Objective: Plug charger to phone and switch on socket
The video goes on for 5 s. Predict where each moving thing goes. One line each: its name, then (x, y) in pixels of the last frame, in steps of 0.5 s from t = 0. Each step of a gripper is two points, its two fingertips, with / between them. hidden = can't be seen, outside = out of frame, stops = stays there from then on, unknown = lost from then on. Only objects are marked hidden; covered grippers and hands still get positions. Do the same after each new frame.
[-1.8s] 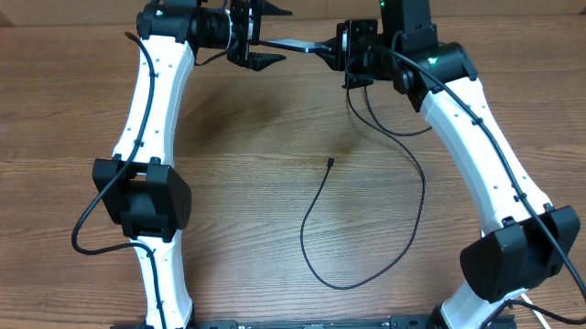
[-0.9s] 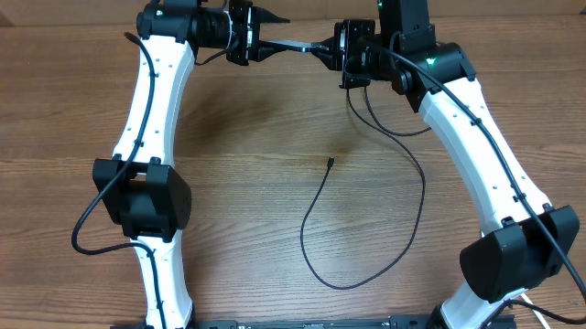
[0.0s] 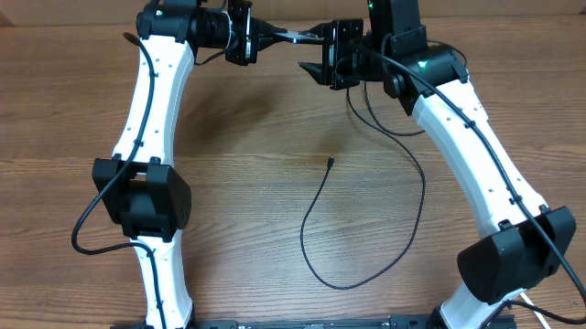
Galaxy smartphone: (293, 37) (274, 58) (237, 92) (234, 105) (221, 110) (212, 131) (191, 164) (231, 149) (226, 142) (210, 143) (209, 145)
robot's left gripper: (285, 36)/(285, 36) (255, 54)/(255, 54) (226, 87)/(226, 87) (235, 97)/(235, 97) (211, 106)/(211, 105) (210, 124)/(210, 124) (184, 157)/(184, 157) (230, 140)/(230, 140) (257, 138)/(257, 138) (206, 138)/(206, 138) (206, 139)/(206, 139)
robot's right gripper: (302, 40)/(303, 66) (337, 56)/(351, 98) (355, 87)/(393, 112) (350, 120)/(390, 140) (330, 130)/(371, 146) (329, 141)/(359, 152) (321, 146)/(355, 157) (310, 157)/(342, 164) (318, 162)/(340, 167) (322, 166)/(336, 169) (326, 169)/(335, 171)

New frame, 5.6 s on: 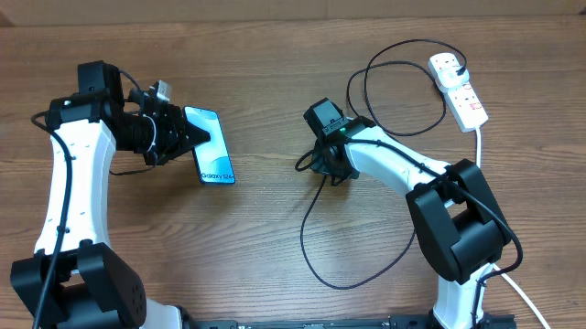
Galaxy smartphone: (209, 145) (217, 129) (226, 113) (228, 112) stops
black charger cable plug: hidden hidden (307, 147) (285, 155) (264, 163) (249, 167) (245, 164) stops
robot's left gripper: (206, 139)/(206, 139) (210, 136)/(210, 136) (224, 104)/(224, 104) (224, 99)/(224, 99) stops
robot's right gripper: (330, 168)/(332, 169) (331, 168)/(331, 168) (308, 154)/(308, 154) (272, 181)/(272, 181) (260, 176)/(260, 176) (251, 177)/(251, 177) (249, 173)/(249, 173) stops

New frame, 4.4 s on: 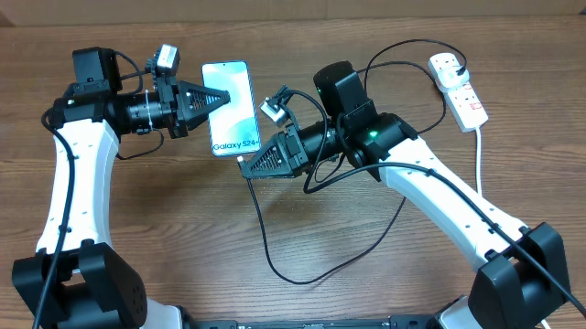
Galaxy smartphone: (231, 109) (231, 108) (230, 108) (230, 108) (229, 108) (225, 106) (223, 107) (221, 106) stops
black charger cable plug: (243, 164) (242, 163) (240, 163) (239, 162) (238, 161) (233, 158) (226, 159) (225, 157) (224, 156) stops
robot's right gripper: (246, 175)/(246, 175) (245, 172)/(245, 172) (244, 172)/(244, 172) (243, 170)/(243, 170) (243, 169)/(243, 169) (238, 164)/(238, 164) (230, 165)/(230, 165) (229, 163)/(229, 163) (230, 159)/(230, 159) stops

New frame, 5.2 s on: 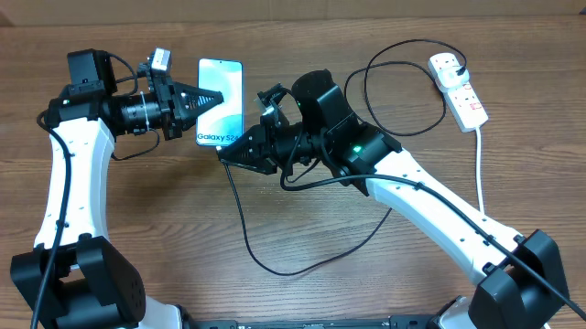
Galaxy smartphone: (220, 102) (224, 101) (204, 105) (184, 128) (179, 141) (198, 141) (216, 140) (230, 139) (246, 140) (285, 147) (294, 143)
black charger cable plug: (221, 154) (231, 154) (237, 139) (238, 139) (238, 139) (238, 139) (238, 139) (240, 139) (257, 139) (310, 139) (331, 143)
robot's left gripper: (222, 100)/(222, 100) (224, 99)/(224, 99) (202, 103)/(202, 103) (162, 135)/(162, 135) (193, 124)/(193, 124) (204, 138)/(204, 138) (224, 126)/(224, 126) (227, 133)/(227, 133) (249, 136)/(249, 136) (287, 142)/(287, 142) (307, 149)/(307, 149)
robot's right gripper: (225, 157)/(226, 158) (228, 144)/(235, 149) (254, 152)/(265, 157) (262, 167)/(283, 169) (247, 140)/(269, 138) (249, 144)/(274, 141) (272, 140)/(297, 140) (304, 130)/(325, 133) (304, 130)/(325, 133) (318, 134)/(340, 138) (353, 125)/(387, 137)

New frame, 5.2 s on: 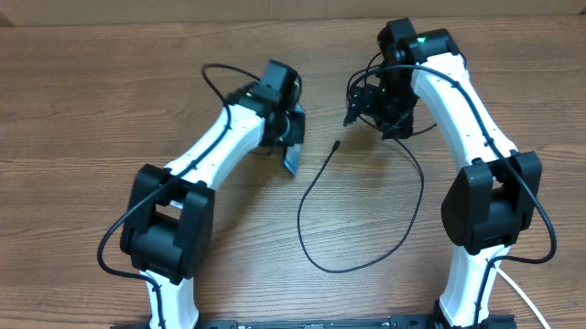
Galaxy smartphone: (294, 140) (268, 142) (253, 144) (254, 146) (255, 146) (255, 146) (255, 146) (256, 146) (256, 146) (266, 125) (278, 100)
robot's left gripper: (293, 135)/(293, 135) (259, 133)/(259, 133) (252, 135)/(252, 135) (255, 137)/(255, 137) (255, 137)/(255, 137) (255, 137)/(255, 137) (256, 137)/(257, 137) (256, 137)/(257, 137) (257, 137)/(257, 137) (287, 133)/(287, 133) (280, 81)/(280, 81)
robot's right gripper: (346, 125)/(382, 136) (324, 139)/(358, 148) (328, 143)/(355, 153) (327, 142)/(345, 149) (330, 148)/(344, 153) (336, 150)/(350, 155) (334, 154)/(339, 155) (334, 153)/(338, 154) (337, 153)/(337, 153) (332, 154)/(332, 154) (324, 154)/(324, 154)

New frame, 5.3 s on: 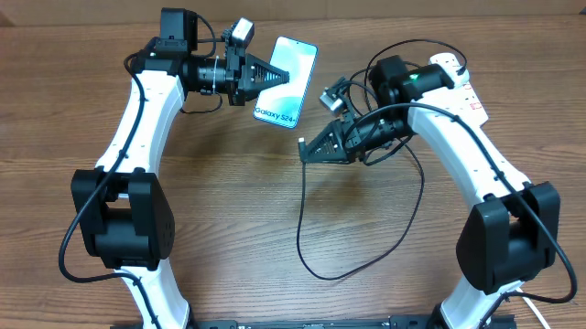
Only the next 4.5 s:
Galaxy smartphone: (286, 82) (286, 72) (287, 57) (287, 42) (284, 32) stops
black charger cable plug: (302, 148) (292, 137) (288, 119) (285, 99) (282, 88) (280, 86) stops
robot's left gripper: (287, 78)/(287, 78) (286, 73)/(286, 73) (291, 53)/(291, 53) (289, 37)/(289, 36) (282, 32)/(282, 32) stops
robot's right gripper: (303, 159)/(303, 159) (294, 155)/(294, 155) (290, 135)/(290, 135) (284, 106)/(284, 106) (282, 99)/(282, 99) (278, 101)/(278, 101) (277, 98)/(277, 98) (277, 98)/(277, 98) (277, 98)/(277, 98) (274, 94)/(274, 94)

